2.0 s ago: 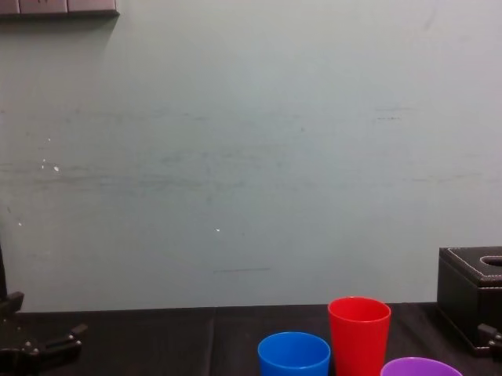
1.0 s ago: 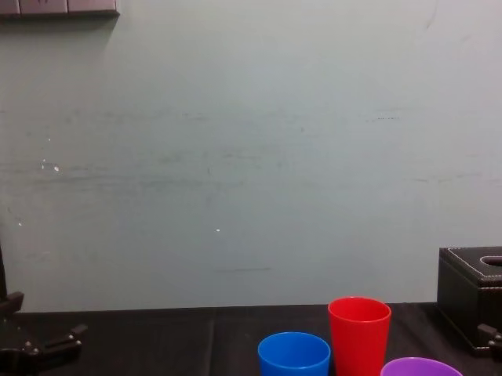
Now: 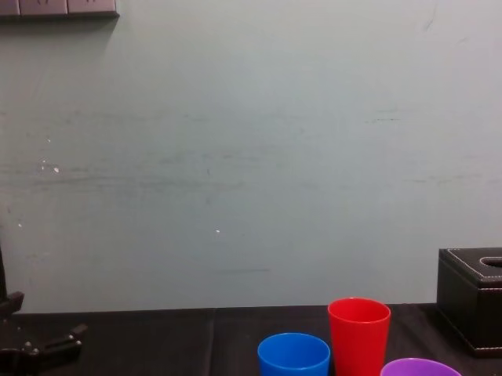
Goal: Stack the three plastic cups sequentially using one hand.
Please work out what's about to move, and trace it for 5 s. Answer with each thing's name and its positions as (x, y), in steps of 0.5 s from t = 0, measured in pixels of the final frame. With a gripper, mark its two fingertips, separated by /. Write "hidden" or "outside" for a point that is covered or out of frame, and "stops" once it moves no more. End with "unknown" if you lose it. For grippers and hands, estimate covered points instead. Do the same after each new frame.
purple plastic cup: (419, 374) (419, 374) (419, 374) (419, 374) (419, 374) (414, 374) (397, 315) (380, 254) (369, 255) (366, 260) (366, 269)
right gripper: outside outside (459, 367)/(406, 374) (436, 371)/(379, 374) (435, 371)/(377, 374) (428, 374)/(376, 374) (410, 296)/(359, 302) (391, 216)/(342, 227) (380, 219)/(333, 230) (377, 224)/(331, 236) (376, 233)/(331, 247)

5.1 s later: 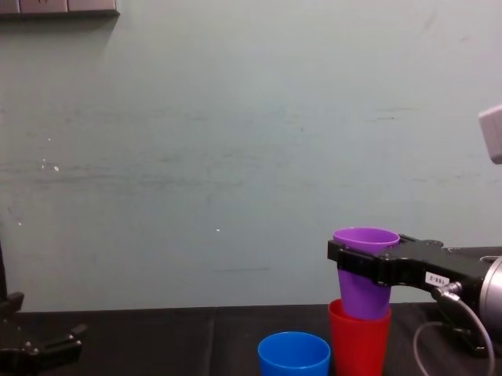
purple plastic cup: (366, 272) (364, 284) (364, 299) (363, 307) (362, 314) (361, 331) stops
right gripper: (375, 236)/(331, 250) (373, 249)/(330, 264) (374, 264)/(331, 280) (374, 272)/(330, 289) (374, 269)/(329, 287) (378, 262)/(327, 280) (407, 300)/(355, 334) (394, 331)/(338, 363) (355, 357)/(293, 374) (327, 350)/(264, 374) (313, 341)/(253, 374)

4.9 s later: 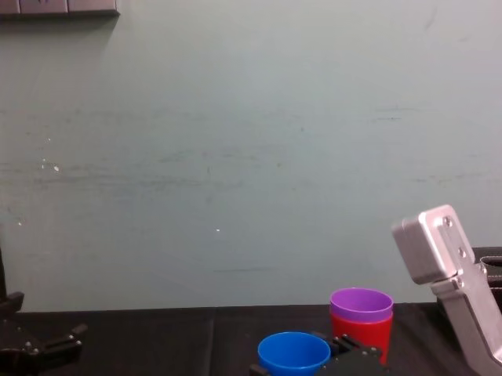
blue plastic cup: (294, 374) (294, 374) (296, 374) (313, 304) (332, 248) (359, 244) (365, 256) (364, 273) (363, 285) (361, 296) (360, 305)
right gripper: (314, 341)/(253, 374) (312, 340)/(253, 373) (307, 342)/(257, 370) (325, 270)/(277, 291) (345, 212)/(299, 227) (369, 208)/(327, 223) (375, 221)/(334, 235) (373, 238)/(333, 254) (371, 250)/(331, 267) (369, 262)/(329, 279) (368, 271)/(328, 289)

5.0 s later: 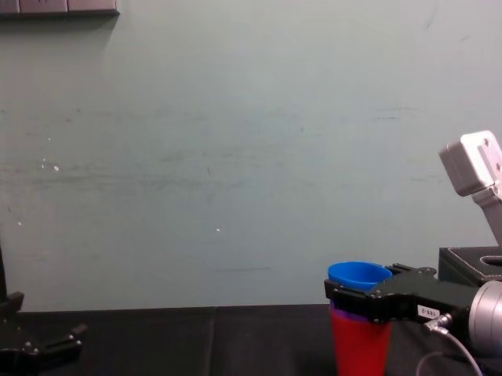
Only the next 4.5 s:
blue plastic cup: (360, 305) (361, 320) stops
right gripper: (368, 271)/(328, 289) (375, 269)/(323, 291) (388, 260)/(335, 282) (457, 312)/(395, 337) (486, 336)/(421, 362) (489, 341)/(423, 366) stops

